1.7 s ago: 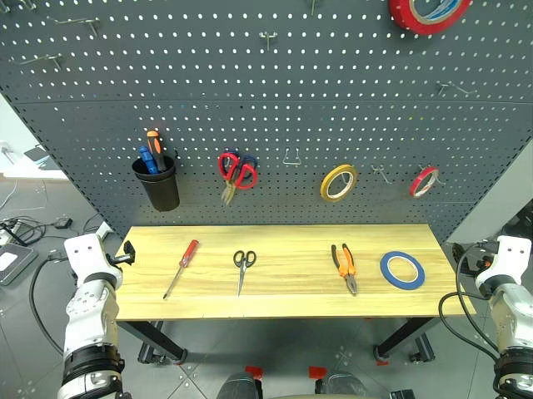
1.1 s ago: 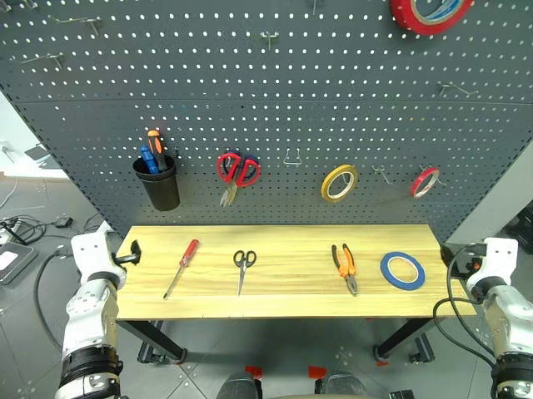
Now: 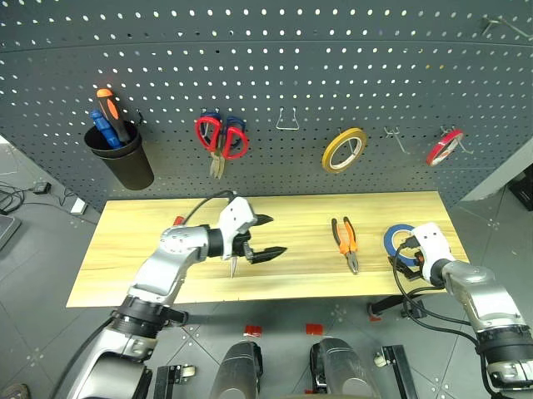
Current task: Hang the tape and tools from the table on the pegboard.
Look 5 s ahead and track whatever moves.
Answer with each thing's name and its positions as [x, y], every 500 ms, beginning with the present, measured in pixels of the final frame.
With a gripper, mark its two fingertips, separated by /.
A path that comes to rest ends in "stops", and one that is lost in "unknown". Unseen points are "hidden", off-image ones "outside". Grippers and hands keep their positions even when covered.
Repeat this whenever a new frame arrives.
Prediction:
blue tape roll: [405, 244] [403, 242] [409, 233] [421, 188] [398, 146] [387, 142] [388, 140] [384, 138] [382, 138] [387, 139] [389, 139]
orange-handled pliers: [346, 244] [345, 240] [343, 237] [341, 235] [342, 235] [342, 235] [341, 234] [338, 232] [327, 215] [281, 139] [253, 61]
black-handled scissors: [236, 247] [233, 244] [230, 242] stops
red-handled screwdriver: [171, 246] [166, 245] [161, 244] [159, 246] [160, 245] [159, 245] [158, 244] [155, 245] [153, 245] [157, 242] [158, 242]
left gripper: [287, 249]/[274, 219] [309, 255]/[297, 221] [327, 253]/[315, 217] [327, 214]/[308, 182] [313, 188]/[289, 160] [281, 203]/[262, 175] [256, 220]/[241, 192] [260, 223]/[247, 194] [256, 221]/[243, 192] [227, 205]/[202, 182] [219, 185]/[187, 166]
right gripper: [389, 257]/[416, 246] [389, 254]/[406, 247] [395, 248]/[403, 243] [396, 212]/[406, 205] [370, 172]/[384, 159] [347, 184]/[369, 171] [328, 213]/[354, 210] [326, 219]/[349, 217] [318, 210]/[335, 208] [273, 148]/[291, 142] [245, 77]/[264, 69]

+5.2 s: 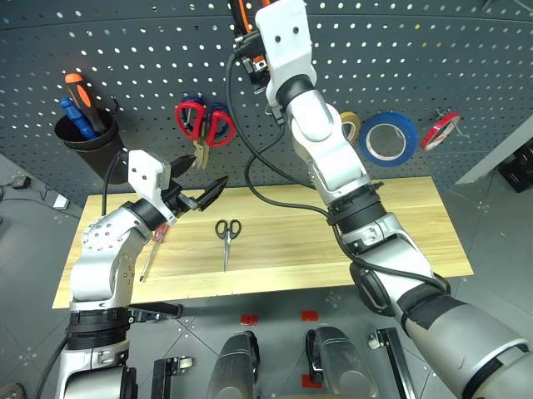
orange-handled pliers: [252, 29] [271, 52] [281, 81] [284, 89] [287, 92] [290, 93] [292, 94] [288, 93] stops
black-handled scissors: [227, 239] [233, 236] [232, 236] [232, 237] [232, 236] [234, 236] [233, 235] [226, 233] [213, 199] [204, 147] [207, 136]
red-handled screwdriver: [157, 244] [164, 238] [163, 238] [162, 238] [163, 238] [166, 236] [168, 237] [165, 238] [164, 238] hidden hidden
left gripper: [229, 175]/[197, 156] [244, 170]/[212, 150] [247, 171]/[215, 152] [237, 191]/[202, 181] [228, 230]/[193, 223] [231, 249]/[203, 242] [231, 244]/[217, 240] [223, 241]/[217, 239] [208, 212]/[202, 209] [198, 163]/[192, 160] [202, 153]/[196, 150]
right gripper: [243, 43]/[264, 37] [261, 77]/[281, 72] [269, 97]/[291, 92] [261, 139]/[290, 131] [255, 210]/[279, 186] [255, 253]/[273, 218] [258, 259]/[275, 226] [272, 260]/[289, 225] [269, 240]/[288, 201] [261, 214]/[284, 173] [261, 201]/[287, 161]

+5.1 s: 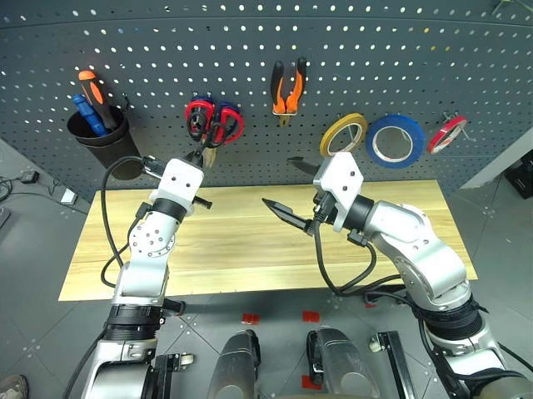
blue tape roll: [395, 141] [395, 141] [399, 141] [394, 138] [394, 136] [389, 136] [405, 140] [402, 140] [400, 140] [400, 146] [390, 155]
orange-handled pliers: [287, 92] [287, 92] [292, 91] [286, 87] [286, 86] [279, 86] [300, 87] [297, 87] [295, 86] [299, 95] [295, 109]
black-handled scissors: [207, 136] [207, 137] [212, 136] [206, 129] [206, 129] [200, 130] [219, 128] [217, 128] [214, 127] [220, 134] [222, 143]
red-handled screwdriver: hidden [163, 238] [165, 236] [160, 238] [163, 239] [163, 219] [128, 142] [100, 100] [71, 58] [116, 96] [141, 125]
left gripper: [203, 153]/[197, 150] [197, 230]/[161, 224] [177, 220]/[140, 216] [176, 220]/[149, 217] [168, 229]/[161, 227] [173, 213]/[164, 209] [137, 135]/[127, 133] [110, 90]/[95, 90] [82, 46]/[62, 47] [131, 62]/[80, 52] [172, 124]/[117, 117]
right gripper: [261, 199]/[287, 159] [263, 205]/[292, 172] [241, 209]/[274, 180] [237, 208]/[269, 177] [239, 212]/[269, 179] [248, 218]/[273, 180] [248, 193]/[273, 155] [245, 185]/[271, 148] [242, 178]/[269, 140] [245, 184]/[270, 147] [272, 202]/[298, 174]

